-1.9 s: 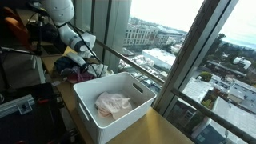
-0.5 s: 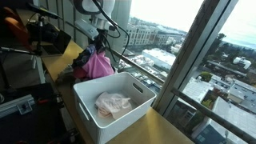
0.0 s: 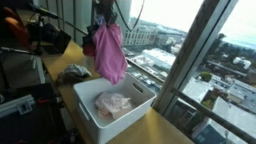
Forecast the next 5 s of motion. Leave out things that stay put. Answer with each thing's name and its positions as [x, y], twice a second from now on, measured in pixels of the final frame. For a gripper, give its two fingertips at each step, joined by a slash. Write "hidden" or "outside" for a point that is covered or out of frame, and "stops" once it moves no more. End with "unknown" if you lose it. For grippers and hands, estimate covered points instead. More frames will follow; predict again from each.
pink cloth: [110, 53] [124, 47] [136, 45] [128, 71] [123, 95] [117, 99] [112, 104] [109, 106] stops
dark blue garment: [98, 40] [113, 34] [125, 32] [121, 60] [119, 88] [117, 90] [115, 92] stops
light blue patterned cloth: [106, 45] [121, 44] [133, 46] [127, 62] [119, 86] [108, 91] [97, 96] [90, 100] stops
red fabric item: [90, 50] [101, 41] [110, 36] [106, 62] [102, 91] hidden hidden hidden hidden hidden hidden
gripper: [107, 28]/[105, 27] outside [136, 8]/[133, 6] [132, 37]/[129, 35] [122, 72]/[120, 70] [113, 81]/[111, 77] [123, 65]/[117, 56] [117, 34]/[106, 27] [107, 35]/[96, 30] [107, 48]/[97, 46] [104, 56]/[94, 56]

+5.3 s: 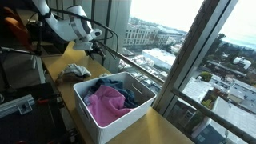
pink cloth: [109, 106] [109, 106] [109, 106] [109, 108] [109, 110] stops
dark blue garment: [114, 93] [114, 93] [114, 93] [115, 94] [117, 96] [118, 98] stops
white cloth: [104, 79] [104, 79] [104, 79] [104, 79] [104, 80] [104, 80] [104, 80] [104, 80] [105, 80] [109, 80] [115, 72]
white plastic basket: [114, 106] [114, 106] [114, 106] [114, 108] [116, 110] stops
gripper: [104, 59]/[95, 59] [110, 68]/[101, 67] [112, 77]/[104, 74] [113, 84]/[106, 78] [114, 85]/[108, 79] [105, 76]/[98, 71] [107, 70]/[99, 66] [107, 77]/[98, 73] [106, 82]/[100, 80] [108, 77]/[107, 77] [116, 65]/[115, 64]

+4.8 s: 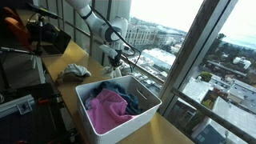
white cloth: [113, 77] [117, 64] [122, 45] [127, 66] [130, 85] [127, 94] stops
gripper: [114, 71]/[113, 70] [118, 50]/[117, 50] [126, 26]/[125, 25] [143, 38]/[142, 38] [129, 70]/[128, 69] [127, 74]/[123, 67] [110, 50]/[103, 43] [85, 54]/[79, 49] [71, 64]/[65, 59] [75, 72]/[68, 68] [78, 79]/[71, 75]

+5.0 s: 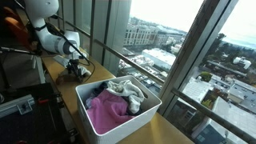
white cloth: [128, 94] [128, 94] [128, 94] [128, 94] [128, 94] [128, 94] [127, 97] [128, 98] stops
light grey cloth: [79, 72] [83, 71] [88, 71] [94, 69] [106, 62] [125, 57] [135, 79] [132, 83] [130, 87] [128, 89] [128, 89]
brown plush toy: [69, 78] [72, 78] [77, 78] [83, 73] [95, 63] [113, 59] [119, 82] [115, 88] [111, 94] [108, 98] [108, 98]
gripper: [78, 79]/[71, 75] [80, 81]/[75, 77] [83, 80]/[81, 79] [89, 77]/[89, 77] [100, 66]/[100, 66] [126, 59]/[126, 59] [129, 85]/[129, 85] [117, 102]/[117, 102] [124, 98]/[119, 92] [135, 74]/[126, 66] [123, 44]/[113, 38]

